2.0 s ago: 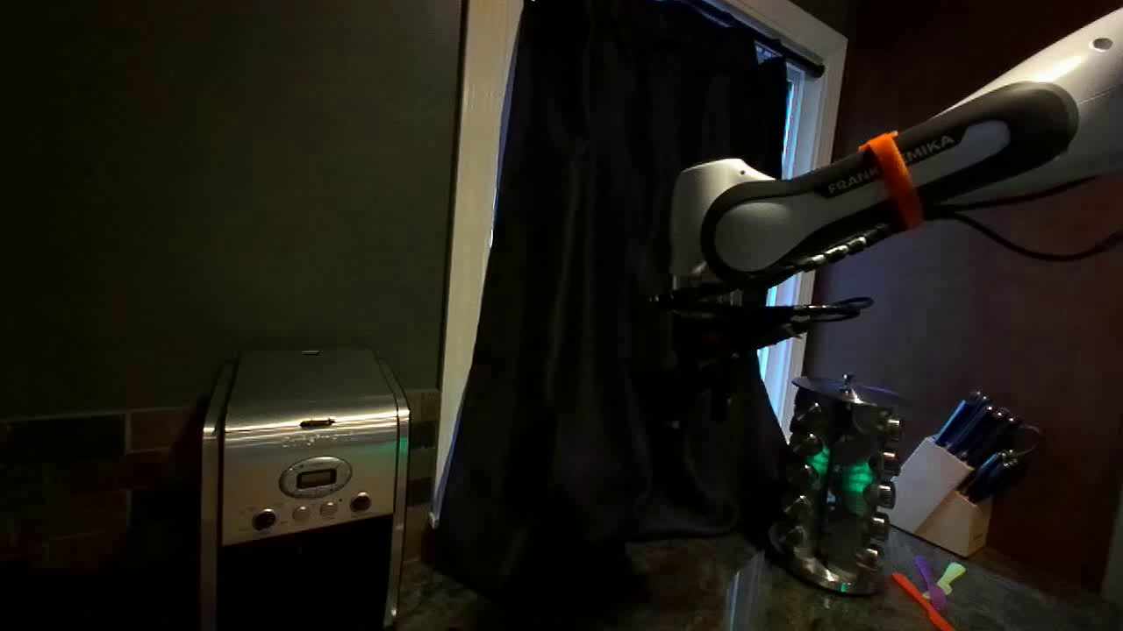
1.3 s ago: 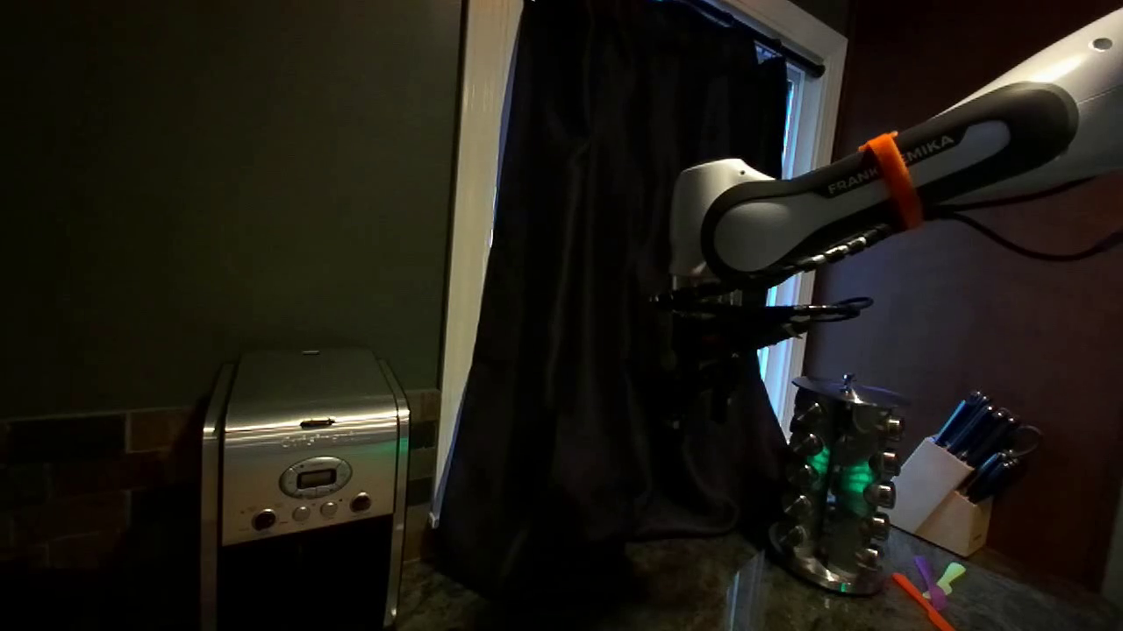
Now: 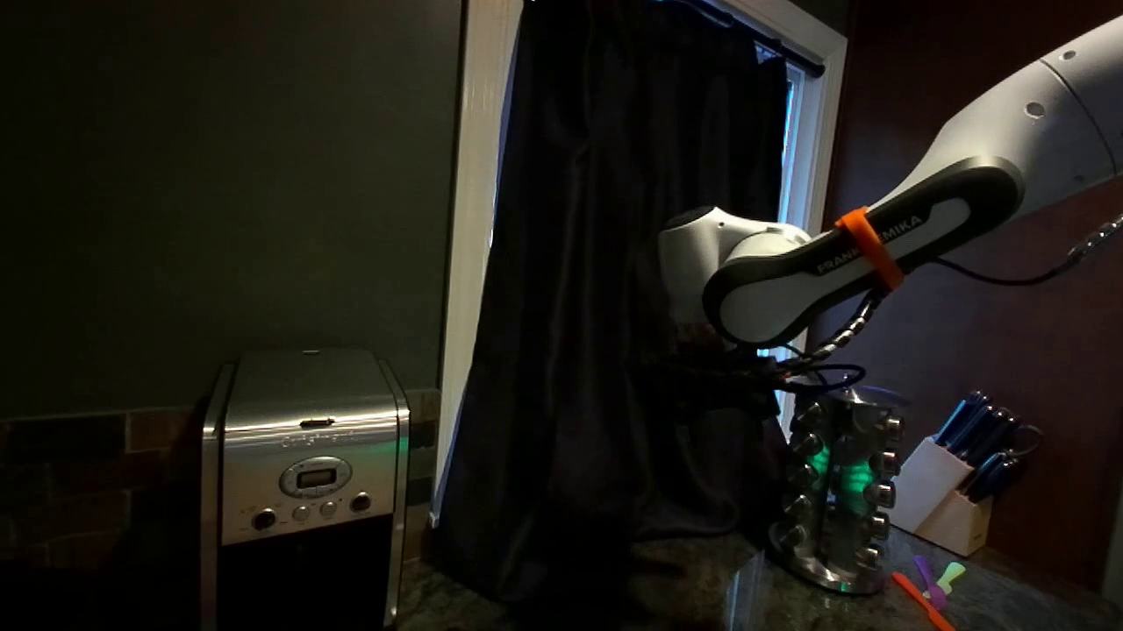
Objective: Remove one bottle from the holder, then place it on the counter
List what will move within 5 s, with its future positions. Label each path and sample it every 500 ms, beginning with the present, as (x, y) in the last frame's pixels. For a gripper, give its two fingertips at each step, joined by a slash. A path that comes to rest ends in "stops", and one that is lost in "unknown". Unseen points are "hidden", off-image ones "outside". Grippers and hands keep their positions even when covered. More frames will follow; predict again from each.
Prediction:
gripper: (757, 436)/(698, 440) (790, 456)/(732, 448) (818, 464)/(764, 451) (818, 464)/(764, 450) (831, 466)/(778, 453) (816, 475)/(767, 457) (819, 480)/(771, 462) (823, 482)/(775, 464) (821, 482)/(775, 464) (810, 478)/(783, 469) (808, 478)/(782, 470)

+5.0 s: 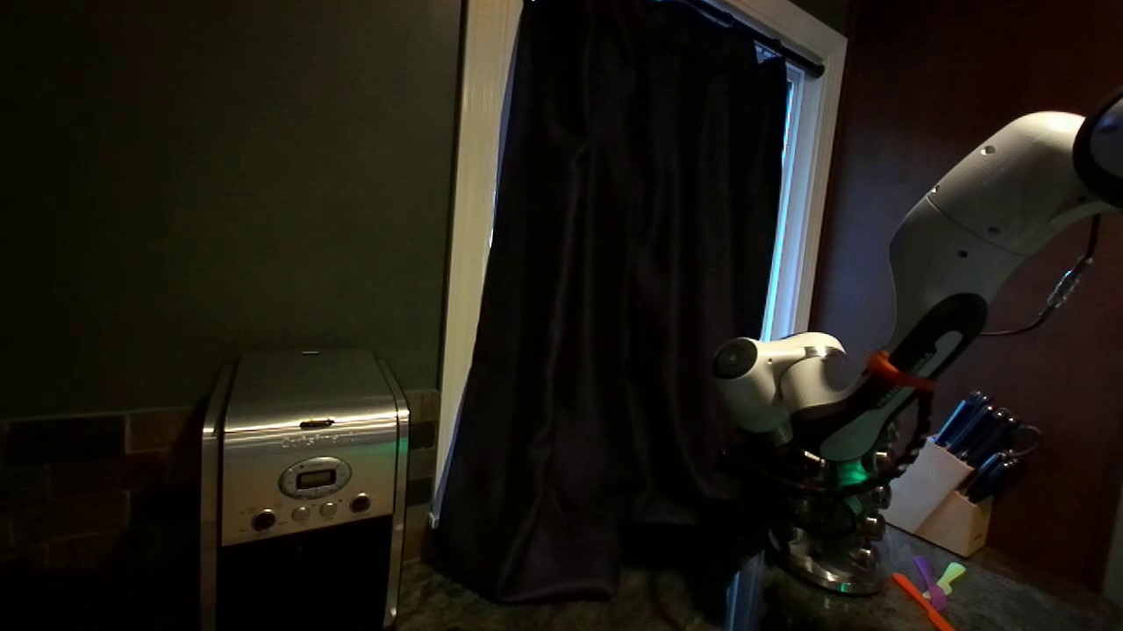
spice bottle with silver cap: (805, 510) (805, 510) (805, 510) (794, 509) (774, 513) (760, 513) (751, 510) (742, 506) (726, 516) (707, 534) (689, 552)
gripper: (808, 478)/(782, 470) (808, 477)/(782, 470) (809, 479)/(783, 471) (806, 481)/(780, 473) (793, 490)/(766, 482) (782, 500)/(755, 492) (784, 510)/(754, 504) (767, 511)/(732, 507) (748, 530)/(712, 525) (744, 531)/(708, 526) (715, 554)/(678, 545)

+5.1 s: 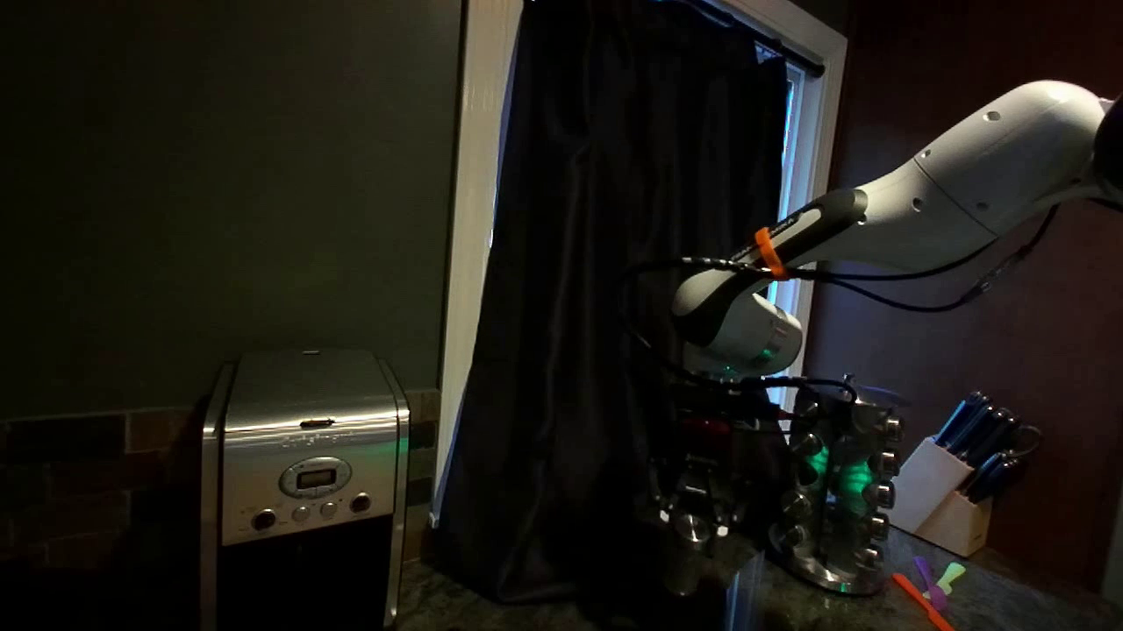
spice bottle with silver cap: (686, 554) (686, 582) (689, 602) (701, 613) (692, 623) (671, 626) (651, 623) (643, 624) (638, 625) stops
gripper: (711, 558)/(674, 549) (711, 599)/(671, 589) (716, 624)/(675, 618) (731, 629)/(692, 627) outside outside outside outside/(618, 629) outside outside outside/(601, 627)

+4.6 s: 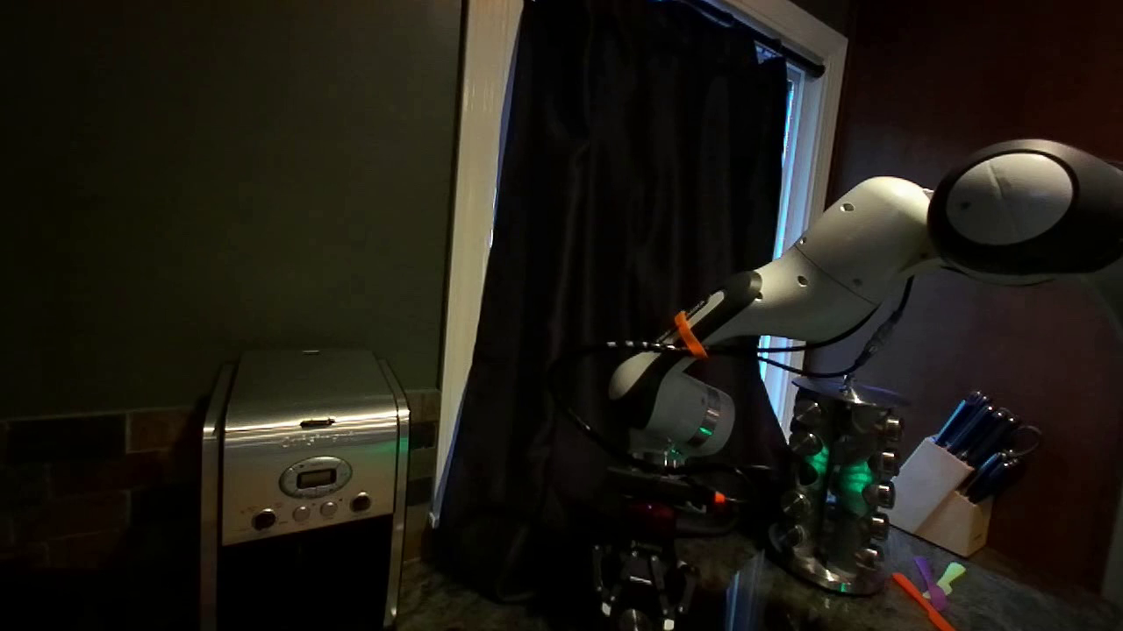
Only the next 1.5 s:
gripper: outside outside/(599, 624) (673, 574)/(607, 569) (677, 450)/(616, 451)

